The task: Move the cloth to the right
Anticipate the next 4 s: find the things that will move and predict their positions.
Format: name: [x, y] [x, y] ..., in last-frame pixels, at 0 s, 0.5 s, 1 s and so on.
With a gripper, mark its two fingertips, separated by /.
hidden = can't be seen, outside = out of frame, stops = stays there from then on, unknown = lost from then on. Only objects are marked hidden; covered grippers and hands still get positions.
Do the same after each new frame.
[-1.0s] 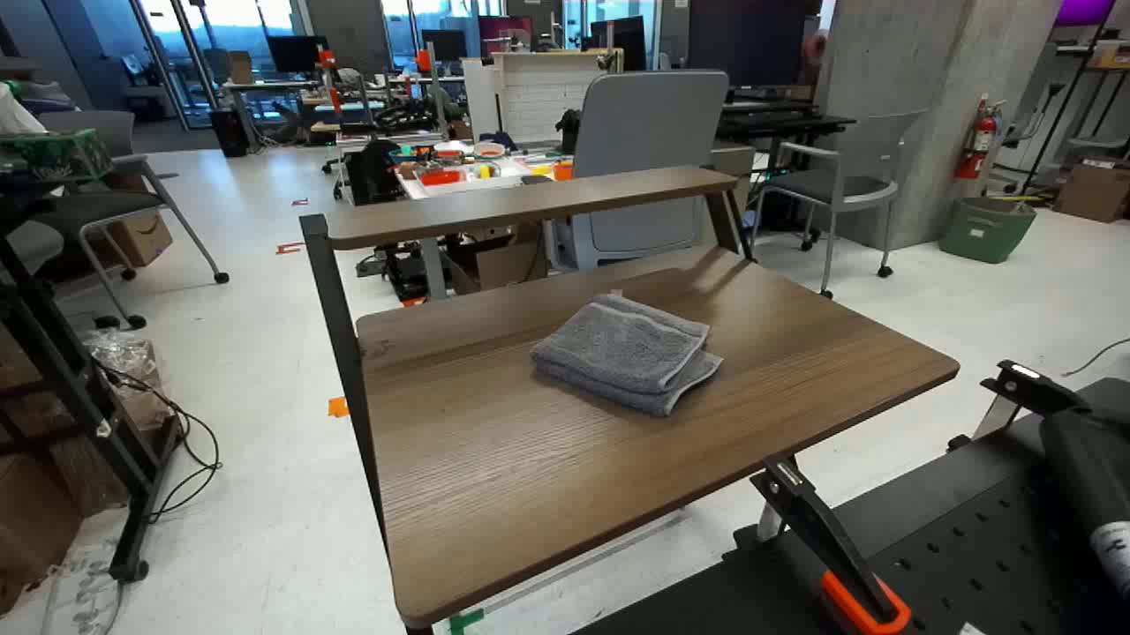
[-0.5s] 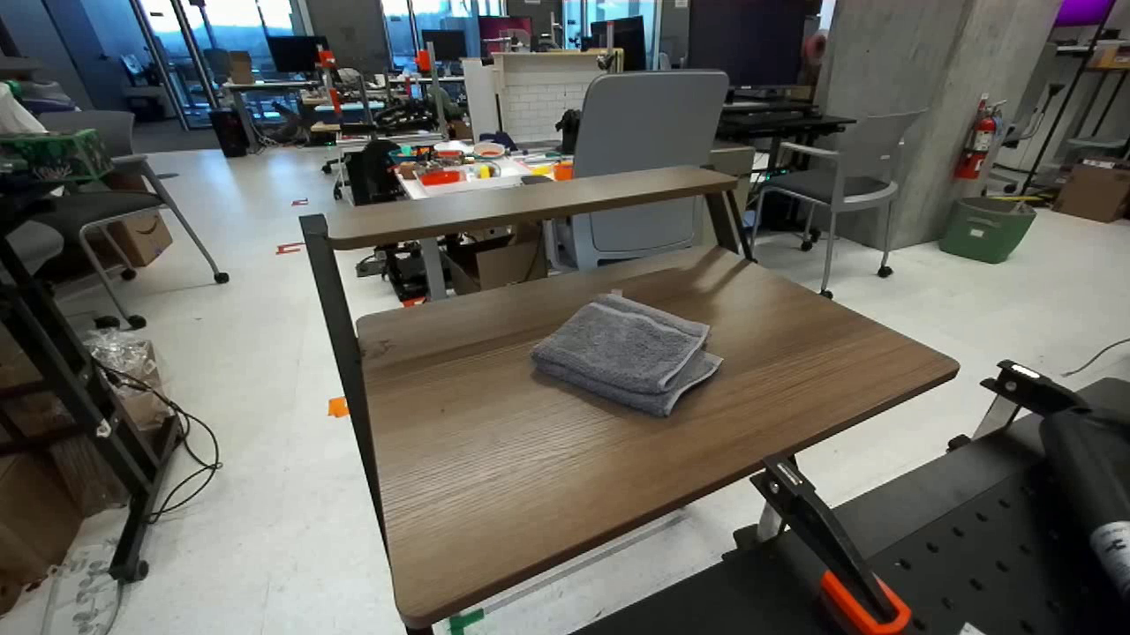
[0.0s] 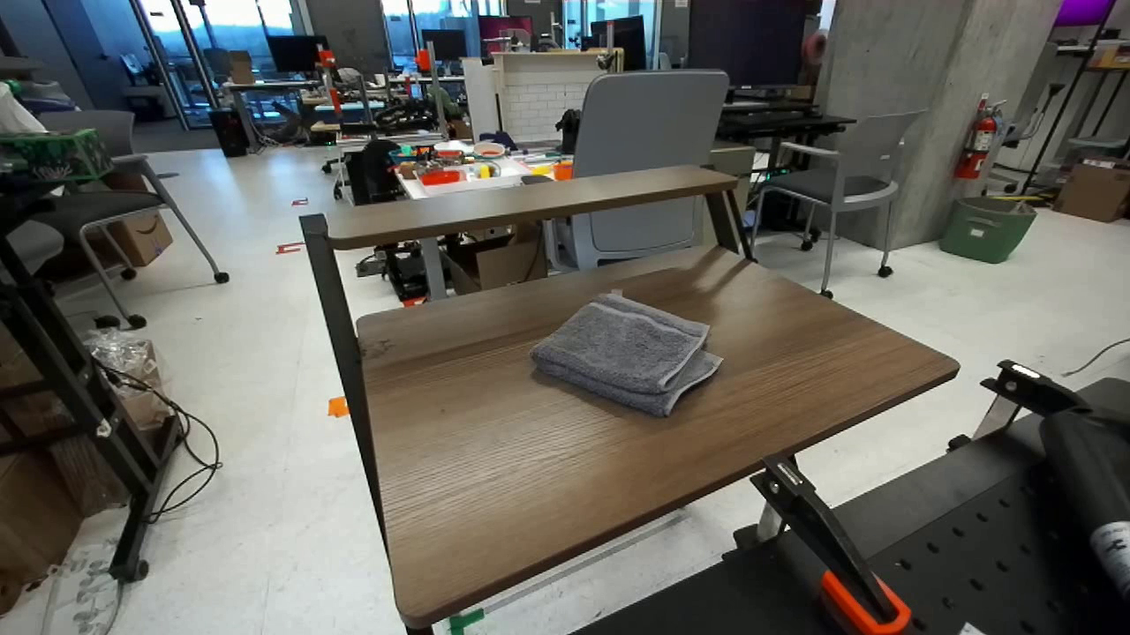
folded gray cloth: [625, 355] [625, 355] [625, 355] [625, 355] [625, 355] [628, 353] [659, 344] [724, 329] [763, 321]
gripper: outside [765, 161]/[662, 174] [735, 297]/[650, 310] [694, 341]/[617, 349] [657, 326]/[585, 330] [655, 340]/[587, 344] [680, 331]/[613, 335] [757, 315]/[692, 319] [792, 301]/[726, 301]

